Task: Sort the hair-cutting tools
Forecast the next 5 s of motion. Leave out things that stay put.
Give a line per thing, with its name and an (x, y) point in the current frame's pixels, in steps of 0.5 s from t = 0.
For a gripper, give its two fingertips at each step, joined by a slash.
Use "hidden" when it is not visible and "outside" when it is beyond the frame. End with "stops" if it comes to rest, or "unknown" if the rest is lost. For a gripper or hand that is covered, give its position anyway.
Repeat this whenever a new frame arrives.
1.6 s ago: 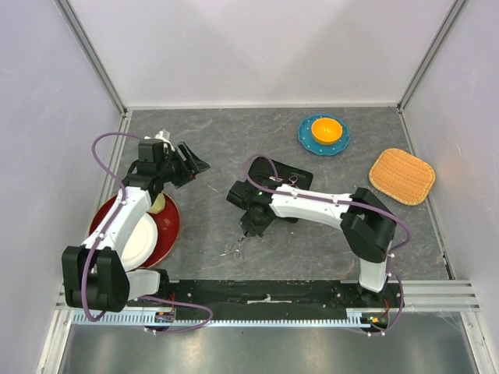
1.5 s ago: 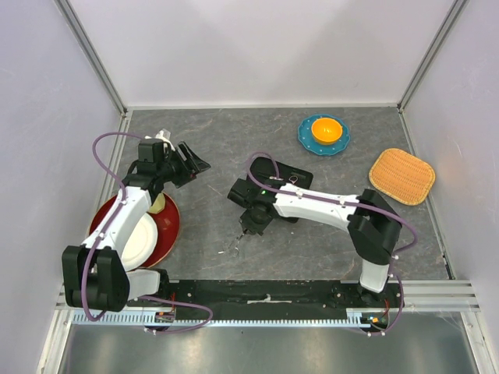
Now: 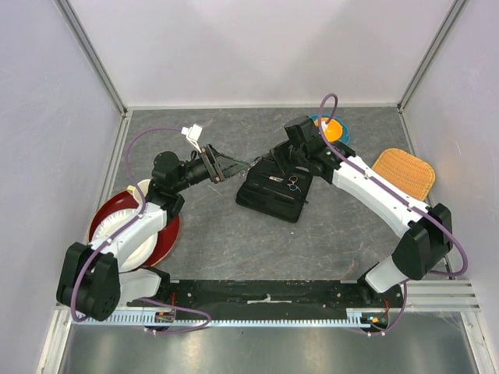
silver thinning scissors: (253, 164) (253, 165) (253, 166) (248, 167) (239, 167) (231, 167) (232, 169) (240, 172) (246, 176) (245, 176) (242, 171)
black zippered tool case: (274, 189) (274, 189) (274, 189) (274, 189) (274, 189) (274, 189) (276, 194) (280, 202) (283, 206) (281, 206) (276, 206)
silver hair-cutting scissors: (285, 182) (285, 182) (285, 182) (285, 182) (285, 182) (285, 182) (288, 186) (292, 194) (295, 198) (290, 197) (278, 194)
robot's left gripper: (245, 166)/(250, 164) (242, 168)/(250, 167) (242, 171)/(249, 173) (243, 171)/(243, 171) (227, 168)/(227, 168) (222, 168)/(222, 168) (222, 169)/(222, 169) (235, 170)/(235, 170) (241, 177)/(241, 177) (244, 172)/(244, 172) (236, 169)/(236, 169)
robot's right gripper: (265, 157)/(265, 157) (265, 160)/(265, 160) (260, 163)/(260, 163) (253, 156)/(260, 172) (286, 180)/(301, 194) (297, 208)/(313, 217) (297, 219)/(297, 219) (308, 234)/(310, 235) (321, 192)/(324, 193) (326, 199)/(327, 199) (305, 184)/(307, 184)

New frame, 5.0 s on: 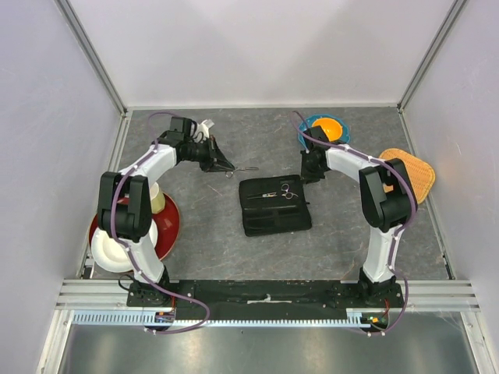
silver thinning scissors: (239, 170) (238, 179) (236, 188) (236, 186) (236, 189) (237, 193) (238, 194) (240, 193) (244, 191) stops
robot's left gripper: (234, 169)/(234, 169) (228, 183)/(228, 183) (228, 189)/(228, 189) (229, 185)/(229, 185) (228, 190)/(228, 190) (230, 193)/(230, 193) (231, 194)/(231, 194) (234, 193)/(234, 193) (239, 192)/(239, 192) (241, 191)/(241, 191) (243, 197)/(247, 189)
robot's right gripper: (303, 182)/(306, 182) (295, 173)/(306, 176) (294, 168)/(308, 171) (291, 172)/(302, 174) (291, 173)/(302, 176) (291, 174)/(302, 177) (291, 174)/(302, 177) (290, 174)/(301, 178) (289, 175)/(298, 178) stops

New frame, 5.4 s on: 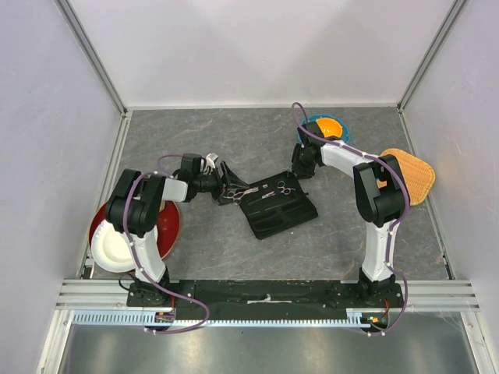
silver thinning scissors: (245, 192) (246, 193) (246, 194) (249, 193) (252, 192) stops
robot's left gripper: (240, 198)/(248, 186) (229, 202)/(240, 190) (221, 204)/(229, 197) (224, 201)/(230, 197) (228, 200)/(232, 197) (235, 197)/(238, 195) (238, 195)/(242, 193) (238, 195)/(242, 193) (235, 195)/(250, 189) (233, 196)/(240, 193) (237, 205)/(242, 203)
robot's right gripper: (289, 176)/(296, 178) (289, 176)/(296, 178) (289, 176)/(296, 178) (289, 176)/(296, 178) (290, 176)/(296, 178) (290, 177)/(296, 178) (290, 177)/(296, 178) (290, 176)/(296, 178) (286, 175)/(302, 176) (262, 180)/(264, 180) (247, 197)/(247, 197)

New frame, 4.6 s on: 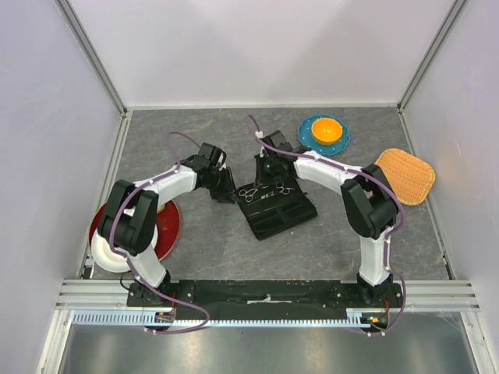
silver thinning scissors: (254, 190) (254, 191) (254, 191) (256, 189) (257, 188) (257, 188) (257, 188) (257, 188) (259, 193) (260, 203) (261, 212)
black zippered tool case: (276, 206) (276, 206) (276, 206) (276, 205) (277, 205) (276, 204) (275, 204) (275, 205) (273, 208) (268, 209) (263, 209)
silver hair-cutting scissors: (276, 192) (276, 192) (276, 192) (276, 192) (277, 192) (276, 192) (275, 192) (276, 193) (277, 197) (275, 199) (273, 202)
robot's left gripper: (235, 201)/(240, 199) (238, 204)/(242, 202) (237, 204)/(242, 202) (237, 204)/(240, 203) (237, 204)/(240, 202) (232, 194)/(237, 192) (224, 191)/(230, 189) (219, 215)/(225, 213) (214, 234)/(220, 232) (213, 241)/(219, 238) (220, 233)/(228, 229)
robot's right gripper: (255, 187)/(255, 187) (249, 198)/(249, 198) (251, 197)/(251, 197) (257, 191)/(257, 191) (267, 191)/(267, 191) (261, 181)/(265, 181) (277, 152)/(283, 153) (281, 160)/(286, 160) (296, 186)/(300, 186) (291, 219)/(296, 219) (285, 225)/(290, 225)

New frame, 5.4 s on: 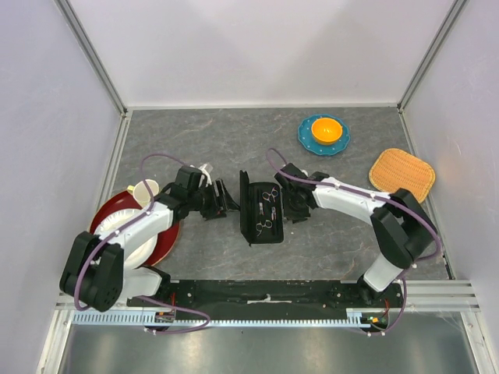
robot's left gripper: (227, 214)/(240, 208) (242, 211)/(254, 206) (248, 216)/(257, 213) (248, 217)/(256, 214) (248, 217)/(256, 214) (248, 217)/(256, 214) (248, 217)/(256, 214) (248, 218)/(257, 215) (246, 219)/(260, 213) (254, 222)/(266, 216) (260, 217)/(265, 215)
robot's right gripper: (286, 221)/(293, 221) (284, 207)/(296, 207) (262, 234)/(273, 233) (251, 241)/(260, 239) (248, 249)/(258, 249) (250, 246)/(254, 246) (251, 245)/(253, 245) (251, 244)/(251, 244) (253, 240)/(253, 240) (246, 236)/(246, 236) (245, 236)/(245, 236)

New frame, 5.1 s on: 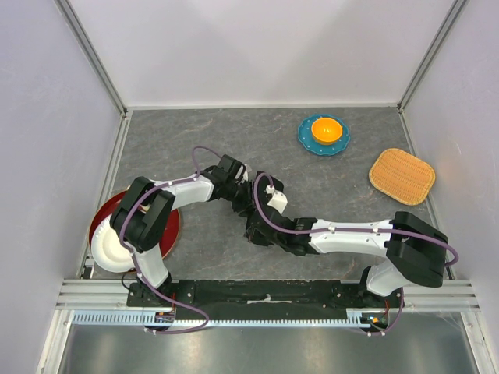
black zippered tool case: (264, 204) (263, 203) (263, 203) (264, 199) (263, 181) (255, 165) (249, 156) (251, 160) (252, 172) (251, 182) (250, 181)
robot's left gripper: (260, 216)/(265, 213) (256, 213)/(264, 210) (255, 214)/(263, 211) (259, 213)/(265, 210) (261, 192)/(266, 191) (251, 171)/(256, 170) (246, 170)/(250, 169) (249, 174)/(252, 173) (249, 187)/(252, 187) (246, 197)/(248, 198) (246, 198)/(247, 199)
robot's right gripper: (246, 235)/(246, 235) (250, 243)/(250, 243) (255, 246)/(255, 246) (269, 246)/(269, 246) (270, 228)/(270, 228) (267, 207)/(267, 207) (269, 199)/(269, 199) (271, 193)/(271, 193) (278, 178)/(278, 178) (284, 156)/(284, 156) (287, 146)/(287, 146)

